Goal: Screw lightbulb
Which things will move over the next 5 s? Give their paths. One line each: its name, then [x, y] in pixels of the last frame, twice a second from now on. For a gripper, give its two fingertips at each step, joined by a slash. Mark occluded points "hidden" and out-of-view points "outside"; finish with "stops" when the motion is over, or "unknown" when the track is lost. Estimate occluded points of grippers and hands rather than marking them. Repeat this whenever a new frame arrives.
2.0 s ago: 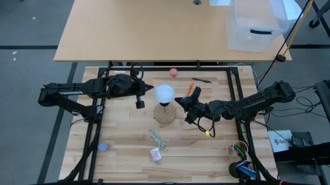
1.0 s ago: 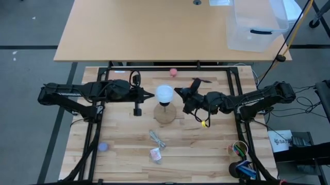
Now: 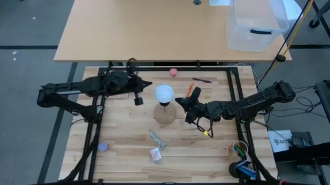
robot's left gripper: [151, 83]/[151, 83] [154, 97]/[154, 97] [154, 91]/[154, 91] [152, 83]/[152, 83] [152, 95]/[152, 95] [155, 94]/[155, 94] [153, 84]/[153, 84] [152, 91]/[152, 91] [152, 96]/[152, 96] [154, 91]/[154, 91] [153, 83]/[153, 83]
robot's right gripper: [176, 98]/[176, 98] [175, 89]/[175, 89] [175, 93]/[175, 93] [176, 99]/[176, 99] [175, 89]/[175, 89] [174, 90]/[174, 90] [174, 101]/[174, 101] [176, 92]/[176, 92] [174, 88]/[174, 88] [174, 92]/[174, 92] [173, 101]/[173, 101]

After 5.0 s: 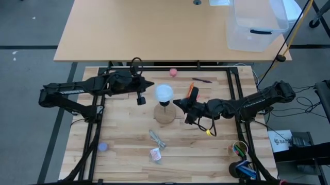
robot's left gripper: [153, 83]/[153, 83] [153, 92]/[153, 92] [154, 91]/[154, 91] [153, 84]/[153, 84] [154, 89]/[154, 89] [156, 98]/[156, 98] [154, 90]/[154, 90] [153, 83]/[153, 83] [154, 96]/[154, 96] [154, 90]/[154, 90] [152, 81]/[152, 81]
robot's right gripper: [173, 101]/[173, 101] [175, 90]/[175, 90] [174, 89]/[174, 89] [173, 100]/[173, 100] [175, 93]/[175, 93] [174, 87]/[174, 87] [174, 92]/[174, 92] [174, 101]/[174, 101] [175, 88]/[175, 88] [174, 93]/[174, 93] [173, 102]/[173, 102]

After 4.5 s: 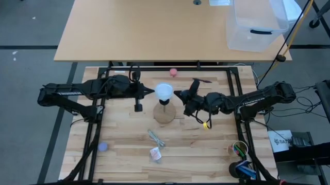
robot's left gripper: [154, 90]/[154, 90] [152, 81]/[152, 81] [154, 98]/[154, 98] [153, 89]/[153, 89] [150, 79]/[150, 79] [153, 93]/[153, 93] [154, 94]/[154, 94] [153, 84]/[153, 84] [151, 89]/[151, 89] [154, 98]/[154, 98] [154, 90]/[154, 90]
robot's right gripper: [174, 93]/[174, 93] [173, 102]/[173, 102] [175, 87]/[175, 87] [173, 93]/[173, 93] [174, 99]/[174, 99] [175, 87]/[175, 87] [173, 91]/[173, 91] [173, 101]/[173, 101] [175, 92]/[175, 92] [173, 90]/[173, 90] [172, 96]/[172, 96]

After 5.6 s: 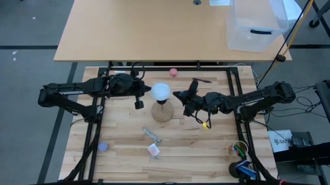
bundled power cord with tag: [153, 142] [153, 142] [153, 142] [153, 142] [153, 142] [153, 142] [152, 141] [148, 137] [146, 136] [146, 135] [143, 133]
robot's left gripper: [152, 88]/[152, 88] [150, 93]/[150, 93] [150, 94]/[150, 94] [148, 90]/[148, 90] [146, 89]/[146, 89] [150, 90]/[150, 90] [151, 93]/[151, 93] [151, 85]/[151, 85] [149, 82]/[149, 82] [149, 94]/[149, 94] [151, 92]/[151, 92]
robot's right gripper: [173, 93]/[173, 93] [173, 84]/[173, 84] [172, 83]/[172, 83] [169, 85]/[169, 85] [169, 86]/[169, 86] [169, 88]/[169, 88] [169, 88]/[169, 88] [169, 92]/[169, 92] [168, 100]/[168, 100] [170, 87]/[170, 87] [170, 89]/[170, 89]

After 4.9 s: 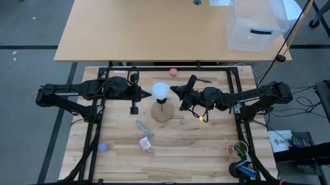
bundled power cord with tag: [145, 135] [138, 125] [138, 125] [137, 125] [136, 122] [135, 119] stops
robot's left gripper: [151, 93]/[151, 93] [150, 87]/[150, 87] [150, 91]/[150, 91] [150, 96]/[150, 96] [150, 89]/[150, 89] [150, 87]/[150, 87] [146, 88]/[146, 88] [123, 84]/[123, 84] [134, 95]/[134, 95] [136, 100]/[136, 100] [131, 103]/[131, 103]
robot's right gripper: [170, 88]/[170, 88] [169, 96]/[169, 96] [170, 95]/[170, 95] [172, 82]/[172, 82] [170, 89]/[170, 89] [169, 98]/[169, 98] [173, 108]/[173, 108] [179, 106]/[179, 106] [205, 101]/[205, 101] [206, 111]/[206, 111] [208, 110]/[208, 110]

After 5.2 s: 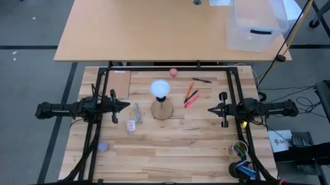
robot's left gripper: [131, 104]/[131, 104] [132, 107]/[132, 107] [132, 106]/[132, 106] [129, 100]/[129, 100] [143, 97]/[143, 97] [149, 92]/[151, 97] [157, 93]/[159, 101] [158, 94]/[160, 101] [158, 96]/[160, 103] stops
robot's right gripper: [208, 110]/[208, 110] [207, 110]/[207, 110] [207, 108]/[207, 108] [209, 101]/[209, 101] [193, 96]/[193, 95] [176, 99]/[177, 93] [167, 99]/[170, 89] [158, 99]/[161, 89] [157, 95]/[161, 86] [157, 95]/[161, 85] [155, 97]/[158, 87]

